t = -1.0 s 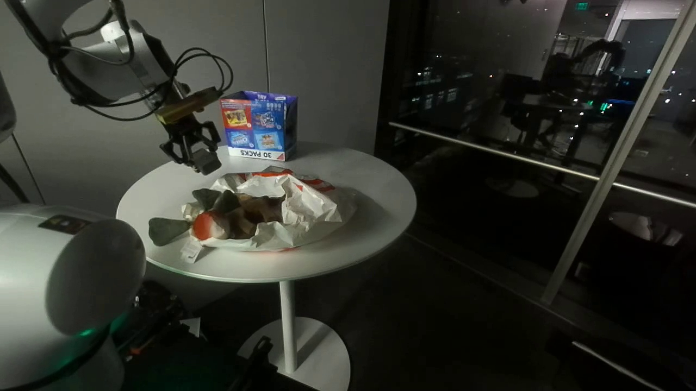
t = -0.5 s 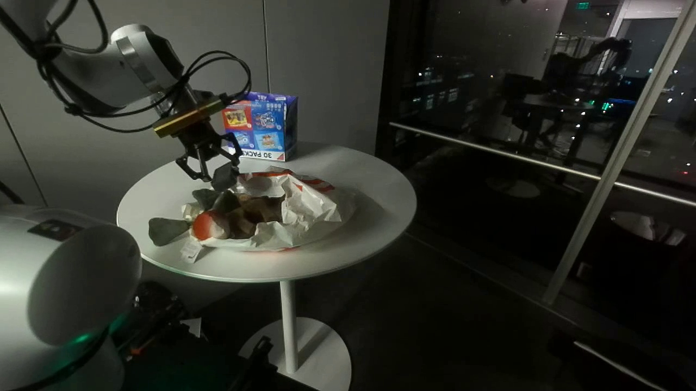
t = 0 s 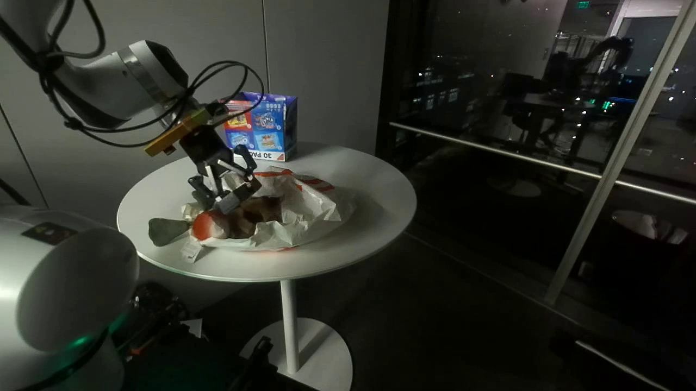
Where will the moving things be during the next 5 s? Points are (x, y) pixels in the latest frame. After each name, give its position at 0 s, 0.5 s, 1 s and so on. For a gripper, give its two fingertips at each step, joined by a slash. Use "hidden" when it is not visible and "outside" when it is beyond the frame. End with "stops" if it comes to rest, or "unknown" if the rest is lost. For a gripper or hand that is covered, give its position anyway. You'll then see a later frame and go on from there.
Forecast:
dark grey block: (236, 198) (257, 207) (263, 206) (258, 204) (251, 200) (246, 197) stops
white and orange plastic bag: (280, 211) (280, 211) (277, 210) (272, 207) (264, 204) (254, 203) stops
brown, green and orange plush toy: (215, 218) (215, 218) (214, 218) (211, 216) (204, 215) (196, 215) stops
gripper: (256, 192)/(236, 206) (268, 205)/(251, 222) (277, 200)/(262, 216) (269, 202)/(252, 213) (268, 200)/(244, 210) (254, 189)/(224, 203) (247, 180)/(216, 195) (246, 182)/(215, 198) (252, 194)/(217, 214) (256, 213)/(221, 236) (250, 215)/(221, 238)

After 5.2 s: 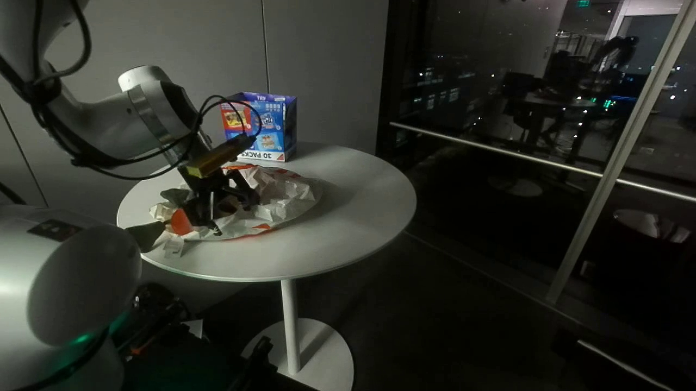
gripper: (247, 211)/(221, 234) (234, 218)/(213, 239) (236, 238)/(218, 253) (231, 238)/(223, 244) (226, 217)/(220, 222) (230, 214)/(213, 226) (236, 214)/(200, 235) (221, 225)/(187, 243) (213, 235)/(198, 243) (211, 243)/(208, 244) (208, 219)/(205, 221)

